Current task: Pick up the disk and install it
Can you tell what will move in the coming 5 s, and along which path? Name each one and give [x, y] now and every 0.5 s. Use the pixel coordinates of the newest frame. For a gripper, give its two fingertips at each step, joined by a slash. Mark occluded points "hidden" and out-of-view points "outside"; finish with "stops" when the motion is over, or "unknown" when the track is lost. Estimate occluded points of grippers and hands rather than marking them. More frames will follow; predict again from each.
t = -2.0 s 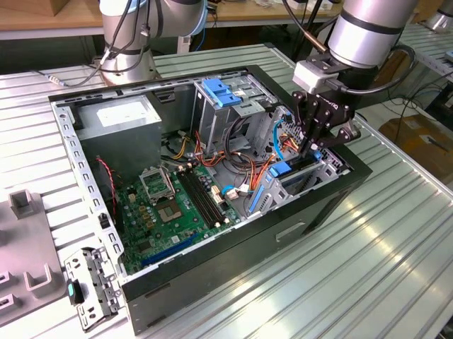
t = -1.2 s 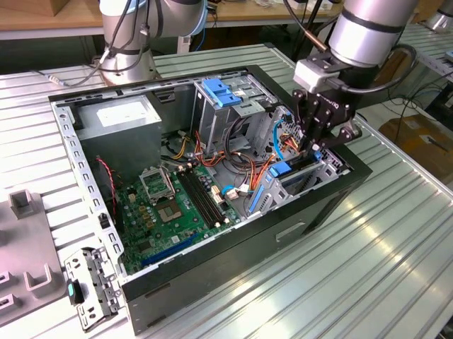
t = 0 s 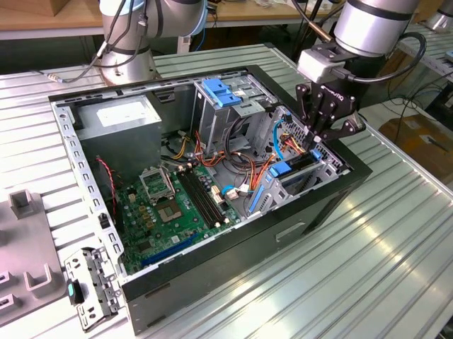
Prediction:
gripper: [311, 146]/[311, 146] [311, 145]/[311, 146] [311, 145]/[311, 146] [311, 145]/[311, 146] [309, 145]/[309, 146] [314, 136]/[314, 136] [315, 128]/[315, 128] [305, 119]/[305, 120] [293, 111]/[293, 111] [289, 110]/[289, 110] [290, 114]/[294, 116]

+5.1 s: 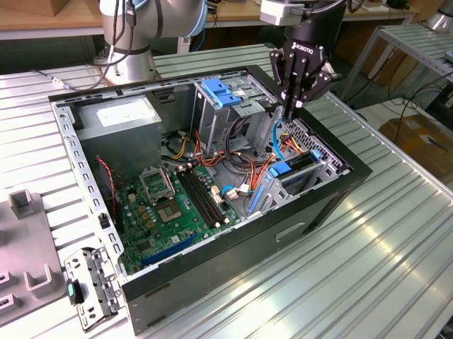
gripper: [290, 114]/[295, 117] [292, 116]/[297, 119] [290, 120]/[296, 123] [289, 120]/[295, 123] [290, 118]/[296, 121] [289, 113]/[295, 116] [288, 112]/[294, 115] [286, 118]/[291, 120] [288, 122]/[291, 123] [287, 124]/[292, 127] [288, 126]/[291, 127]

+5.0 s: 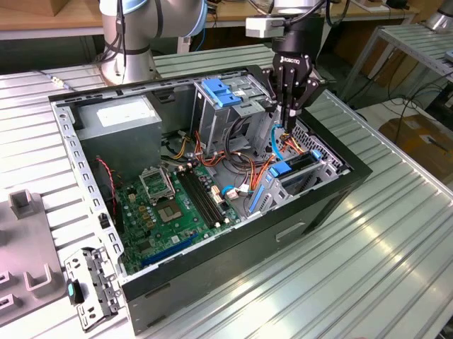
gripper: [288, 126]/[291, 127] [288, 129]/[290, 130] [280, 133]/[283, 134] [280, 133]/[282, 135] [280, 133]/[282, 135] [280, 133]/[282, 135] [280, 133]/[282, 135] [283, 138]/[285, 139] [284, 140]/[286, 142] [289, 147]/[291, 148] [290, 149]/[292, 150]

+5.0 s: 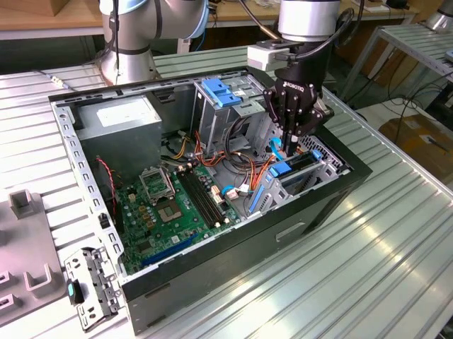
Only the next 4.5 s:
gripper: [290, 149]/[292, 150] [290, 149]/[292, 150] [290, 149]/[292, 150] [289, 148]/[292, 150] [286, 146]/[289, 148] [282, 143]/[285, 145] [283, 145]/[285, 146] stops

